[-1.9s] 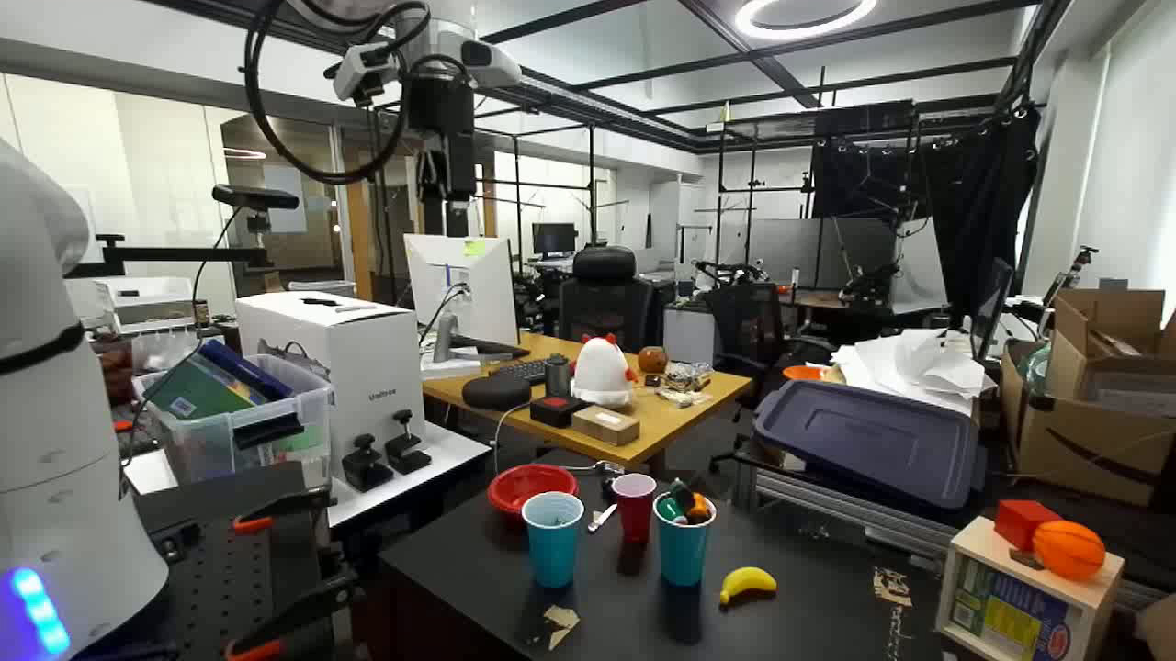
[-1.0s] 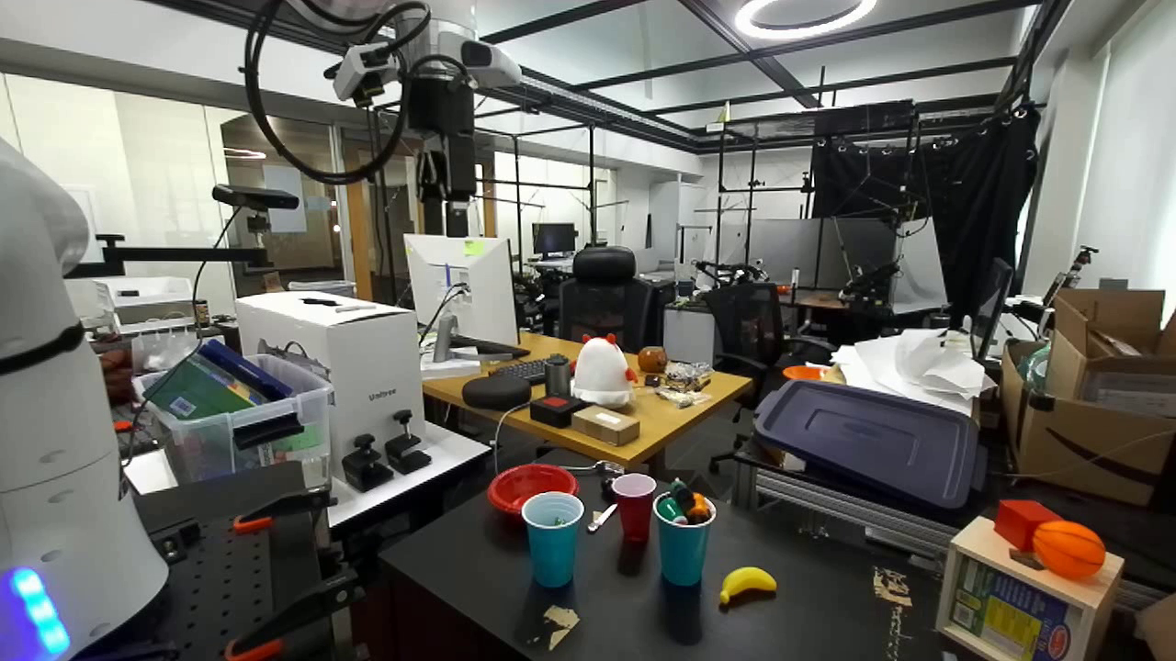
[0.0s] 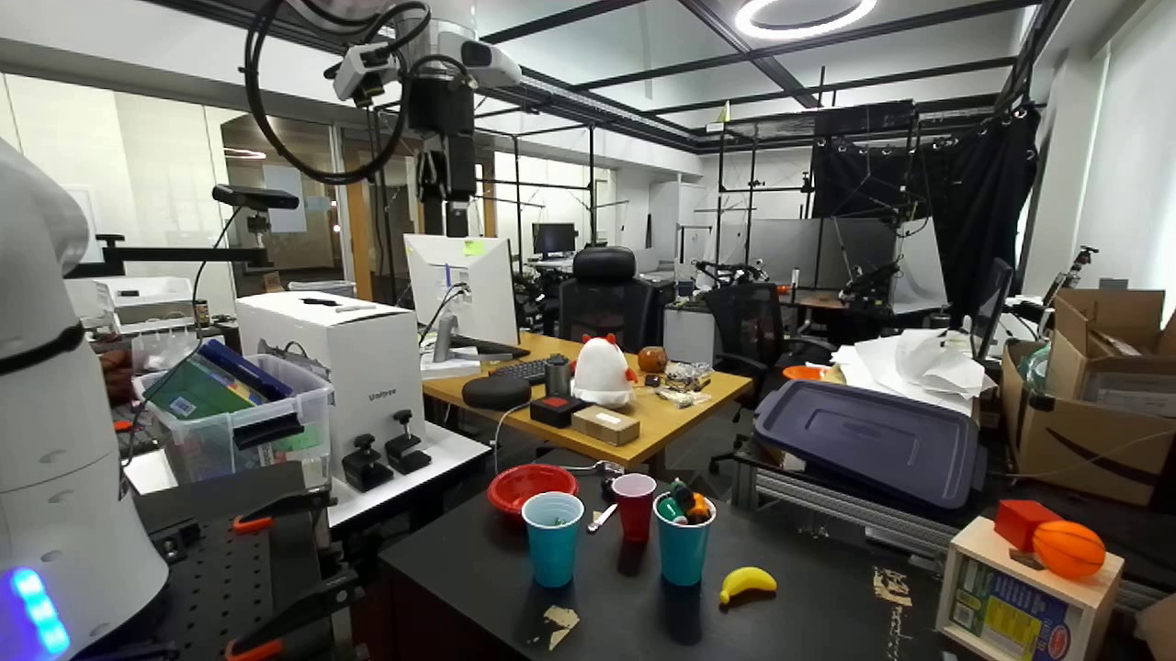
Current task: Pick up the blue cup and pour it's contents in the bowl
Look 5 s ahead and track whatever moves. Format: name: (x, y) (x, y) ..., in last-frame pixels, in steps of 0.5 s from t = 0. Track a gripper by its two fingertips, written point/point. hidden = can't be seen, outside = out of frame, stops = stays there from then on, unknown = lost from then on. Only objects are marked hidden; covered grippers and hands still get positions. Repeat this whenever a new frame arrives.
gripper: (460, 237)/(437, 234) (460, 237)/(437, 234) (460, 237)/(437, 234) (461, 238)/(438, 235) (498, 254)/(472, 250) (535, 298)/(509, 288) (552, 348)/(526, 333) (555, 403)/(528, 383) (575, 454)/(540, 433) (611, 491)/(572, 472) (610, 513)/(574, 491)

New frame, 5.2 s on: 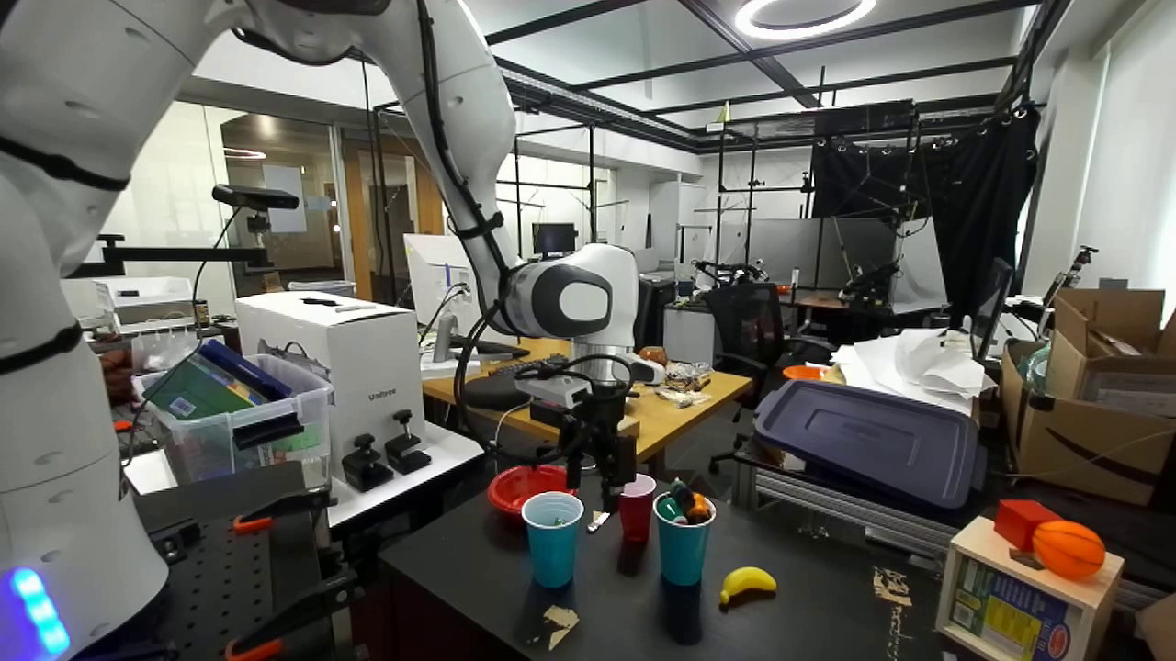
gripper: (612, 509)/(576, 488) (610, 512)/(575, 490) (603, 528)/(572, 498) (588, 555)/(562, 517) (583, 563)/(557, 523) (596, 559)/(568, 522) (589, 561)/(557, 527) (604, 554)/(569, 523) (592, 558)/(558, 526) (592, 553)/(575, 537) (586, 537)/(584, 536)

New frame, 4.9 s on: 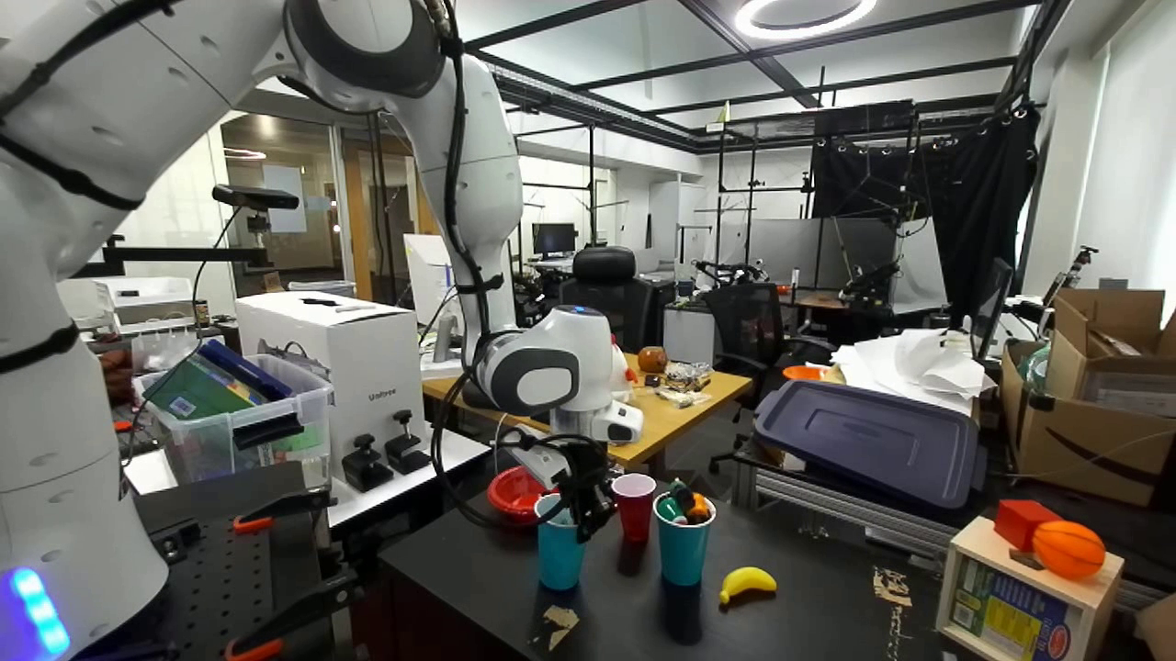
blue plastic cup: (560, 540) (558, 537) (544, 521) (545, 516) (546, 511) (547, 505) (557, 502) stops
gripper: (587, 541)/(584, 538) (584, 532)/(582, 531) (565, 513)/(564, 512) (563, 500)/(561, 499) (564, 493)/(563, 493) (565, 484)/(563, 484) (573, 478)/(571, 478) (580, 484)/(578, 485) (575, 488)/(574, 488) (579, 481)/(578, 482) (577, 477)/(576, 478)

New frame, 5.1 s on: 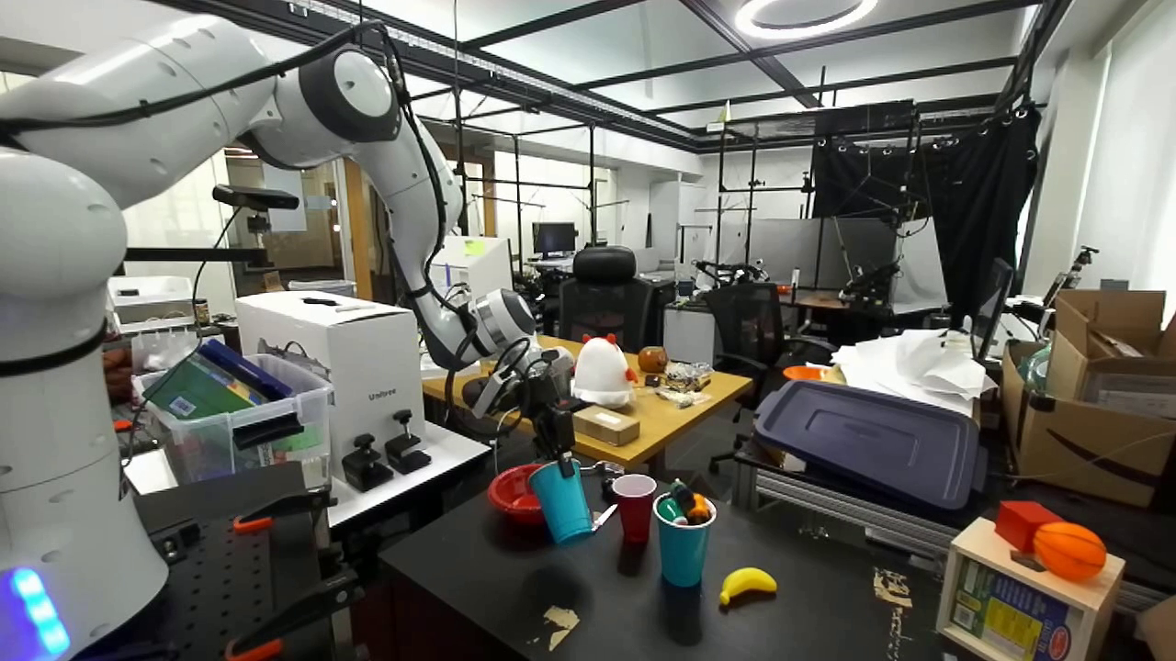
blue plastic cup: (560, 499) (562, 491) (564, 483) (564, 483) (564, 483) (564, 483) (562, 484) (563, 483) (569, 479) (575, 475) (565, 471)
gripper: (571, 475)/(570, 476) (562, 464)/(562, 465) (570, 455)/(570, 456) (569, 455)/(569, 457) (569, 456)/(568, 457) (569, 456)/(568, 457) (569, 456)/(568, 457) (572, 459)/(571, 460) (590, 459)/(589, 461) (584, 451)/(583, 452) (575, 447)/(575, 448)

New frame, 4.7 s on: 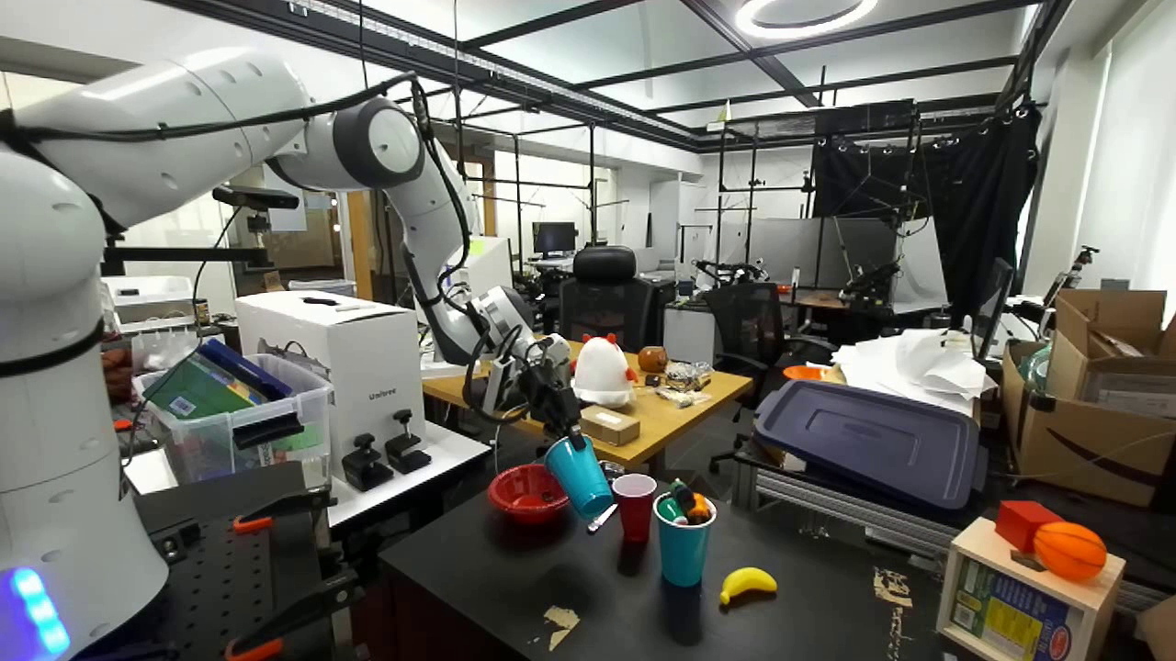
blue plastic cup: (577, 474) (560, 470) (543, 467) (538, 453) (542, 444) (554, 440) (561, 435) (561, 431) stops
gripper: (582, 448)/(581, 449) (571, 448)/(570, 450) (549, 441)/(548, 443) (542, 424)/(541, 426) (545, 415)/(545, 418) (557, 417)/(556, 419) (569, 409)/(568, 412) stops

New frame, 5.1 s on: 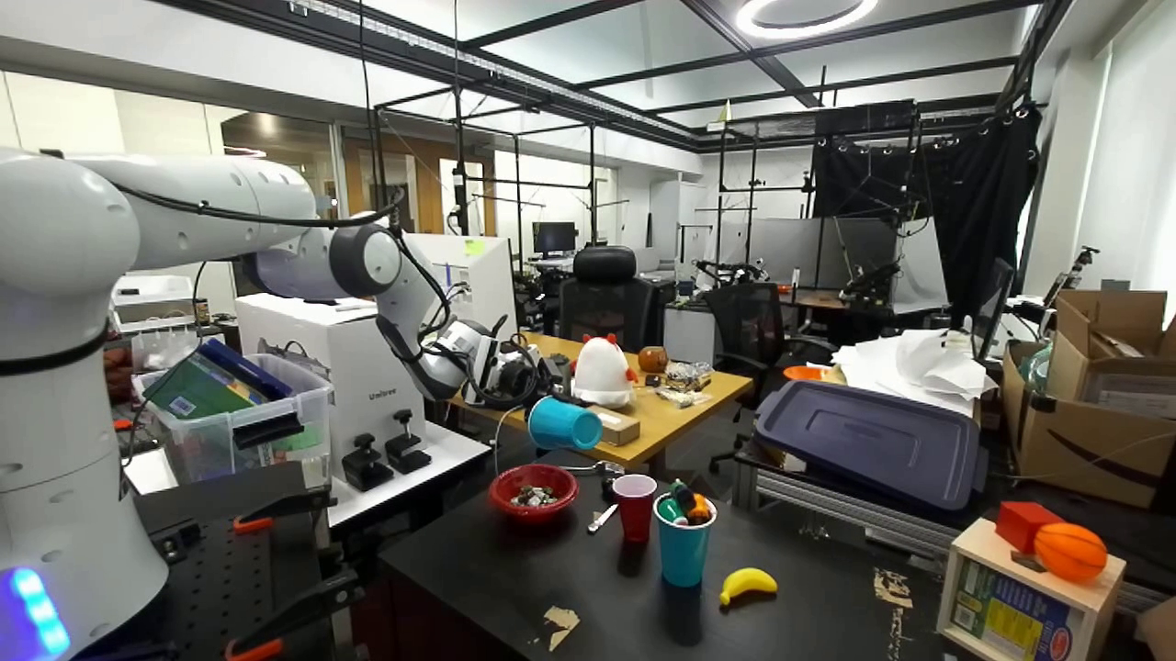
blue plastic cup: (562, 424) (561, 421) (564, 415) (561, 423) (562, 441) (562, 459) (561, 477) (561, 495) (566, 511) (580, 518) (575, 525)
gripper: (567, 401)/(566, 403) (565, 398)/(565, 400) (567, 392)/(567, 394) (565, 399)/(564, 401) (566, 414)/(565, 416) (578, 435)/(578, 437) (571, 453)/(571, 455) (560, 469)/(560, 469) (564, 489)/(564, 489) (577, 497)/(578, 497) (570, 505)/(571, 504)

